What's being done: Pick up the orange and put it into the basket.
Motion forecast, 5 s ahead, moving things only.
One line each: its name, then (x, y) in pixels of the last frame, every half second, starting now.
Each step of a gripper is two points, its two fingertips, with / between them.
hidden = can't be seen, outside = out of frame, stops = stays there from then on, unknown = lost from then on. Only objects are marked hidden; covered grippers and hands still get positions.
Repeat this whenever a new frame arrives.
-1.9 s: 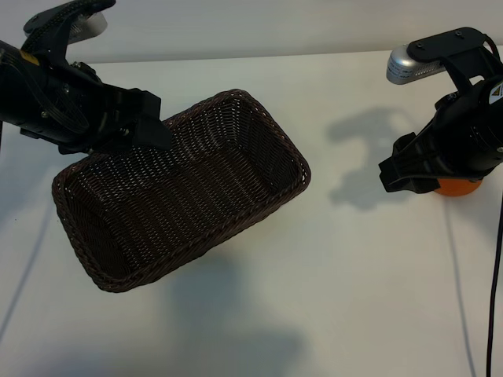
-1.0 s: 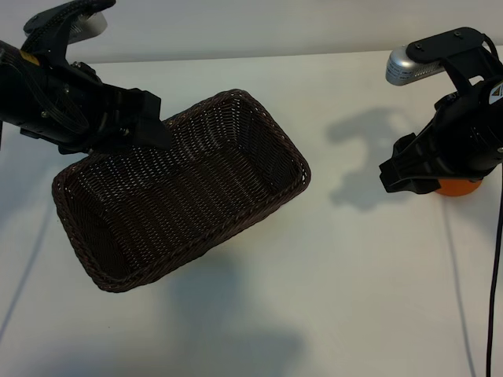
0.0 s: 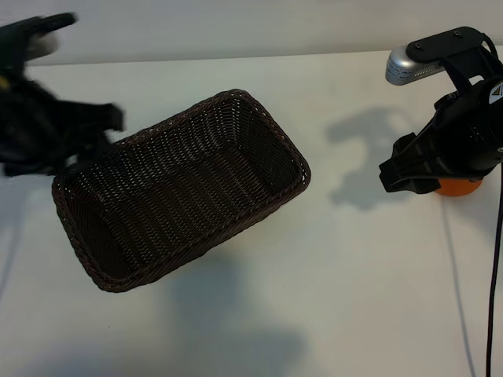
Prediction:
dark brown wicker basket: (182, 191) (182, 191) (182, 191) (182, 191) (182, 191) (182, 191) (182, 191) (182, 191) (187, 189) (193, 186) (205, 190)
robot's left gripper: (76, 162)/(118, 154) (19, 219)/(65, 205) (29, 244)/(73, 227) (59, 239)/(99, 223) (80, 242)/(117, 225) (85, 243)/(121, 226) (85, 244)/(121, 227) (83, 248)/(119, 231) (89, 246)/(113, 234) (99, 238)/(110, 233) (113, 229)/(121, 225)

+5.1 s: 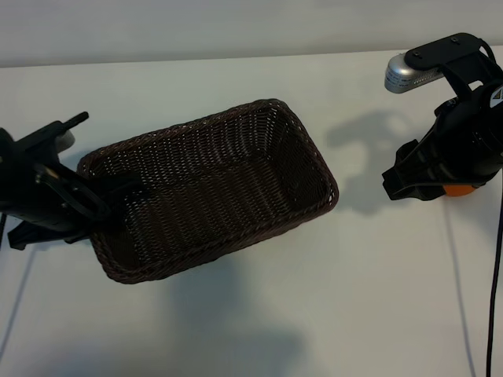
dark brown wicker basket: (207, 191) (231, 178) (237, 159) (249, 148) (257, 154) (265, 162) (267, 165) stops
robot's left gripper: (111, 227)/(119, 223) (131, 210)/(139, 207) (136, 174)/(144, 171) (150, 157)/(157, 155) (172, 158)/(180, 156) (176, 171)/(183, 169) (169, 178)/(192, 174) (142, 165)/(182, 159) (80, 137)/(126, 135) outside/(8, 115) outside

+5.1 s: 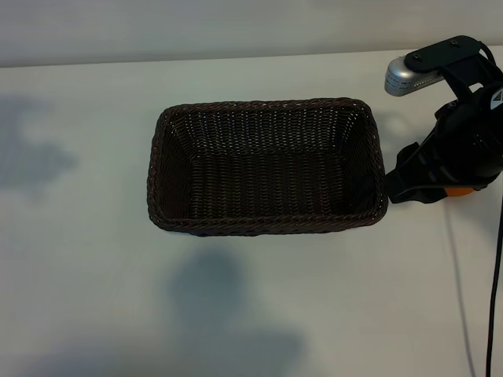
robot's right gripper: (393, 194)/(426, 180) (393, 194)/(427, 180) (393, 194)/(427, 180) (393, 194)/(427, 180) (393, 194)/(427, 180) (393, 194)/(427, 180) (393, 194)/(427, 180) (391, 184)/(425, 171) (416, 157)/(454, 146) (423, 135)/(463, 127) (447, 140)/(485, 139)

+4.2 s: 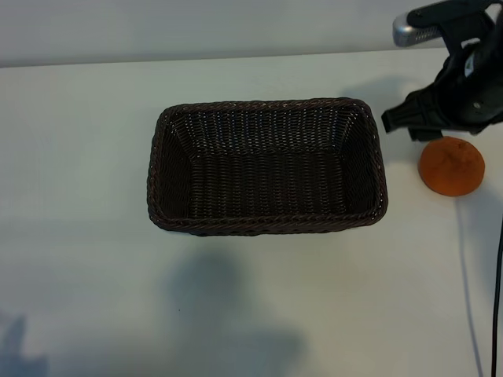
orange: (451, 167) (451, 167) (451, 167) (451, 167) (451, 167) (461, 145) (469, 120) (419, 121) (345, 135) (317, 146) (307, 164)
robot's right gripper: (416, 133)/(455, 123) (444, 143)/(483, 139) (439, 141)/(476, 139) (430, 165)/(464, 164) (441, 166)/(450, 166) (453, 152)/(459, 152) (475, 105)/(481, 105) (433, 96)/(439, 95) (324, 127)/(329, 125) (305, 141)/(310, 139) (295, 170)/(299, 167)

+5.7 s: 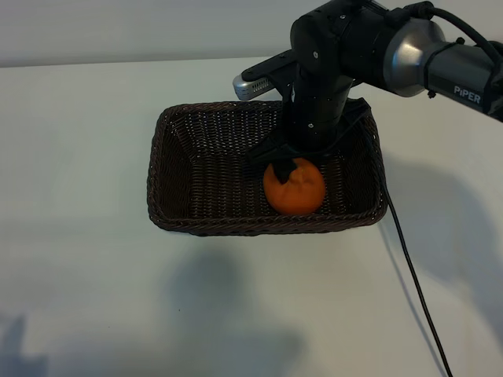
robot's right gripper: (282, 177)/(314, 162) (285, 140)/(322, 123) (372, 75)/(411, 66) (493, 52)/outside outside outside outside outside outside outside outside

